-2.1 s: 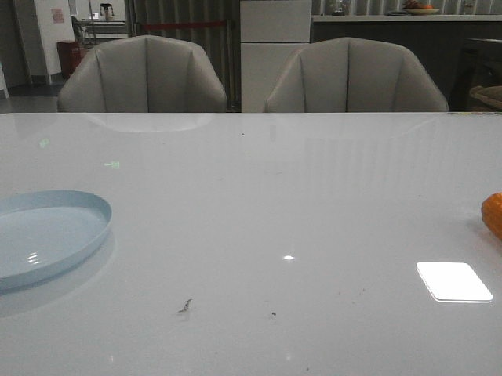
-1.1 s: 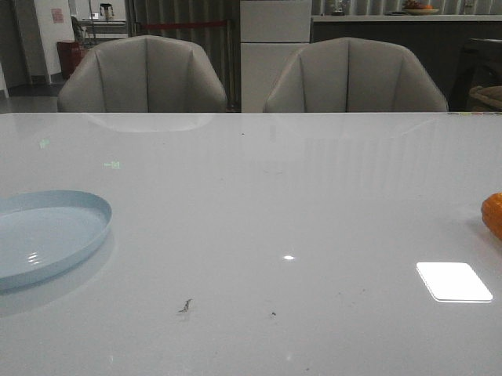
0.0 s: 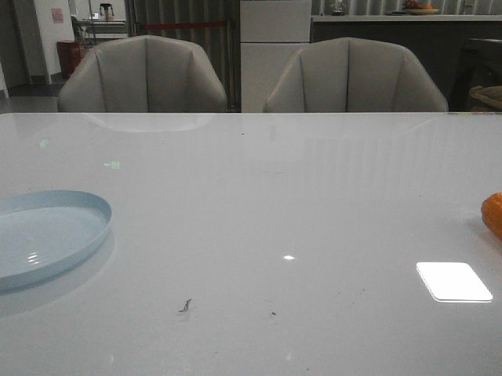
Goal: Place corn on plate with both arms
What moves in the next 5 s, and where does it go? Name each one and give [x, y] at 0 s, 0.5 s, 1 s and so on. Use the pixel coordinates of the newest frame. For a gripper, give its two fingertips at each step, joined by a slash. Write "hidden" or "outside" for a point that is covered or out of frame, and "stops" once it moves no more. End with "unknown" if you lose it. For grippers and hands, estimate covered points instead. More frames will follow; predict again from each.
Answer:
light blue plate: [20, 239] [20, 239] [20, 239] [20, 239] [20, 239] [20, 239] [50, 212] [145, 167] [238, 196] [261, 235] [261, 237]
robot's left gripper: outside outside outside outside outside outside outside [90, 145]/[99, 143] [180, 201]/[189, 199] [177, 222]/[202, 219] [128, 45]/[154, 40]

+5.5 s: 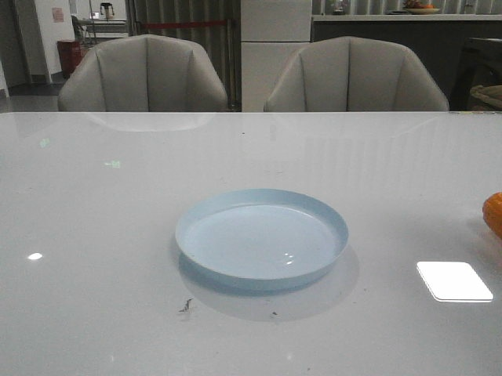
orange corn cob: [500, 220] [500, 220] [500, 220] [500, 220] hidden [477, 196] [362, 148] [288, 186] [275, 205] [272, 215] [270, 219]
robot's right gripper: outside outside outside outside outside [471, 198]/outside [321, 134]/[357, 133] [250, 202]/[286, 199] [237, 197]/[282, 197] [288, 114]/[333, 114] outside

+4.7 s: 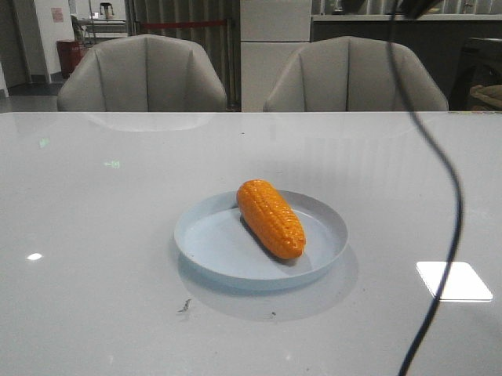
robot's right gripper: [358, 3]/[408, 10] outside outside outside outside outside outside outside outside outside outside

